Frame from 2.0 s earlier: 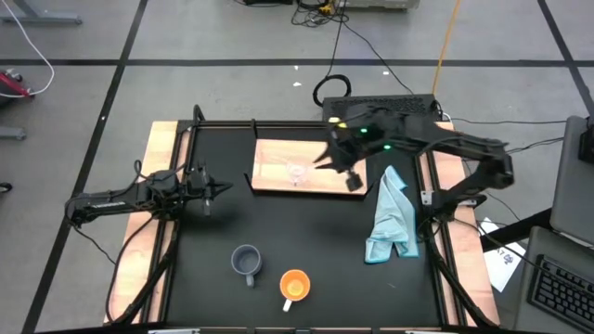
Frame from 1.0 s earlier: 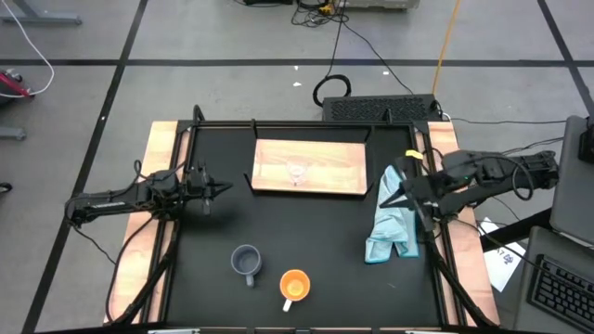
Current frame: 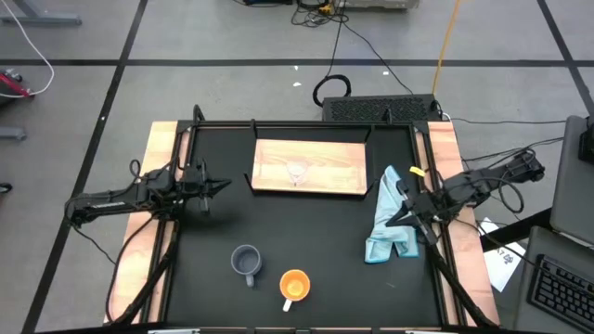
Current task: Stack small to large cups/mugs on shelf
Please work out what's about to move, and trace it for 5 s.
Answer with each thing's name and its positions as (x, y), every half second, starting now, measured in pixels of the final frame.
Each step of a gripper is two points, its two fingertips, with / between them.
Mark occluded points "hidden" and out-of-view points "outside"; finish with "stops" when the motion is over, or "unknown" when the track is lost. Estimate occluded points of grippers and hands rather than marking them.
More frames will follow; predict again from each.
left gripper: (232, 182)/(232, 180) (232, 182)/(232, 180) (231, 177)/(231, 175) (229, 172)/(229, 170) (240, 150)/(240, 148) (264, 139)/(264, 137) (282, 133)/(282, 131) (289, 143)/(291, 141) (289, 156)/(297, 153) (283, 162)/(292, 159) (287, 164)/(298, 161)
right gripper: (386, 226)/(385, 225) (394, 243)/(394, 241) (394, 244)/(393, 242) (393, 245)/(392, 243) (393, 245)/(392, 243) (393, 245)/(392, 243) (391, 246)/(390, 244) (390, 246)/(389, 244) (389, 246)/(388, 244) stops

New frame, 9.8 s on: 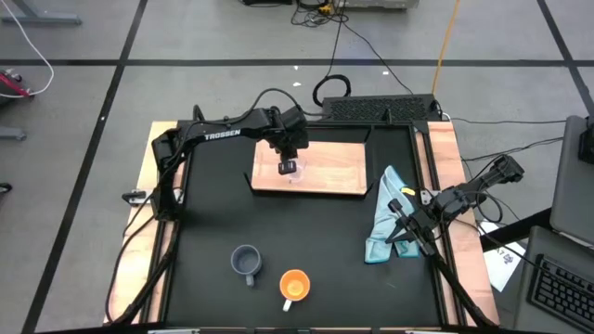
small clear glass cup: (294, 171) (290, 169) (286, 167) (284, 164) (279, 163) (273, 164) (270, 165) (269, 166) (271, 169) stops
left gripper: (291, 165)/(293, 164) (287, 163)/(290, 162) (284, 161)/(286, 160) (280, 158)/(283, 157) (276, 157)/(278, 156) (270, 158)/(272, 157) (267, 159)/(270, 158) (267, 160)/(270, 159) (269, 162)/(272, 161) stops

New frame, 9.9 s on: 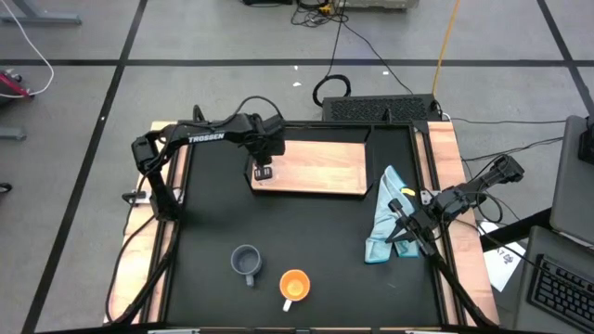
left gripper: (264, 168)/(270, 167) (262, 168)/(270, 168) (261, 169)/(271, 169) (262, 169)/(272, 169) (263, 168)/(274, 168) (265, 168)/(277, 168) (266, 165)/(278, 165) (267, 162)/(280, 161) (264, 158)/(277, 156) (262, 166)/(274, 164) (259, 178)/(267, 175)

